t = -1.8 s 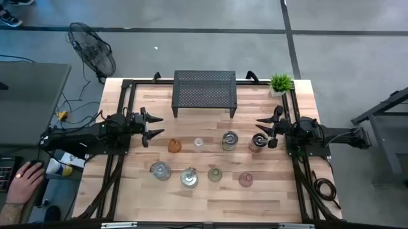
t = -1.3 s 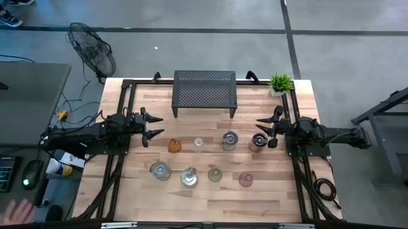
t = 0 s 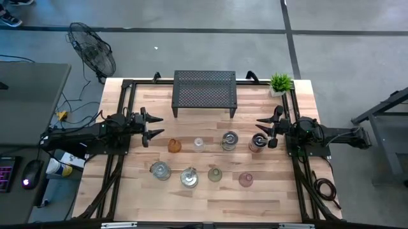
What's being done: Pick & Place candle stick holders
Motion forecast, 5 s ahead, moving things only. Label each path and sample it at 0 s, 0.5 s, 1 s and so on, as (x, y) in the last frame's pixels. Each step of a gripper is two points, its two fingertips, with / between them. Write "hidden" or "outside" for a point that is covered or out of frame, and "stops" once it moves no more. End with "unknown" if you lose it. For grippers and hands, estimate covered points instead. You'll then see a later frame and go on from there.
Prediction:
robot's right gripper: (255, 125)/(256, 121) (255, 125)/(256, 121) (255, 125)/(256, 121) (255, 125)/(256, 121) (256, 125)/(256, 121) (260, 119)/(261, 115) (264, 127)/(266, 123) (266, 128)/(266, 124) (260, 132)/(259, 126) (258, 135)/(257, 129) (257, 135)/(256, 130)

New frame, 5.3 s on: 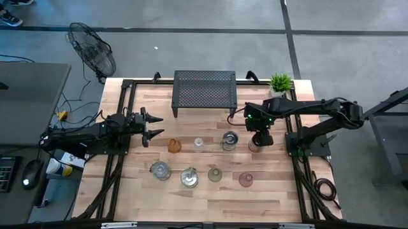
pink glass candle holder with silver top: (258, 142) (258, 142) (258, 142) (258, 142) (259, 142) (259, 141) (259, 139) (259, 134) (259, 128) (254, 119) (245, 106)
robot's right gripper: (257, 137)/(256, 132) (257, 136)/(256, 133) (257, 136)/(256, 133) (258, 135)/(258, 135) (260, 137)/(260, 137) (260, 134)/(260, 134) (259, 129)/(259, 129) (260, 125)/(260, 125) (260, 121)/(260, 121) (258, 109)/(258, 109) (249, 97)/(249, 97)

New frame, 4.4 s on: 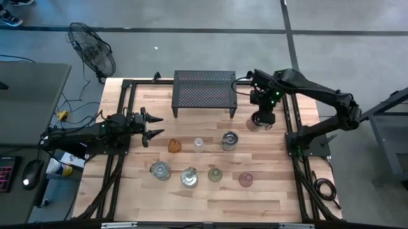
pink glass candle holder with silver top: (256, 121) (247, 109) (240, 95) (234, 80) (230, 73) stops
robot's right gripper: (259, 112)/(259, 112) (250, 100)/(250, 100) (243, 85)/(243, 85) (237, 69)/(237, 69) (234, 63)/(234, 63) stops

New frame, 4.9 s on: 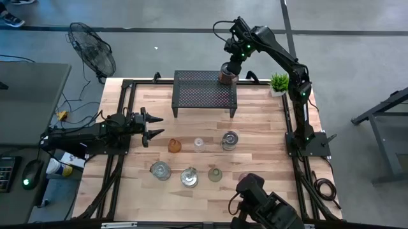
robot's right gripper: (231, 63)/(231, 63) (230, 64)/(230, 64) (230, 63)/(230, 63) (229, 65)/(231, 61) (230, 65)/(232, 60) (229, 64)/(231, 60) (229, 66)/(232, 60) (230, 64)/(234, 56) (233, 63)/(237, 54) (232, 73)/(235, 63) (231, 89)/(233, 81)

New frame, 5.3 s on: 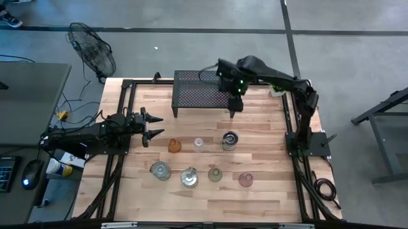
robot's right gripper: (233, 106)/(234, 97) (241, 123)/(241, 114) (247, 135)/(243, 126) (243, 141)/(237, 133) (242, 146)/(235, 138) (240, 146)/(234, 140) (240, 144)/(234, 139) (238, 140)/(235, 137) (237, 139)/(235, 138) stops

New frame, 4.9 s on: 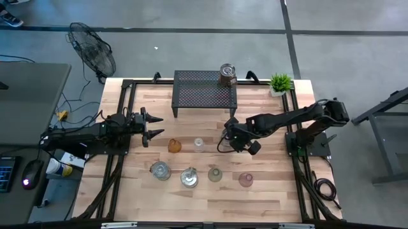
clear glass candle holder with silver top: (229, 139) (230, 138) (231, 137) (230, 135) (228, 133) (227, 126) (226, 113) (225, 100) (224, 94) stops
robot's right gripper: (237, 140)/(236, 139) (238, 141)/(238, 141) (239, 140)/(239, 140) (238, 140)/(238, 140) (236, 138)/(236, 138) (236, 126)/(236, 126) (236, 104)/(236, 104) (232, 98)/(232, 98) (229, 95)/(229, 95) stops

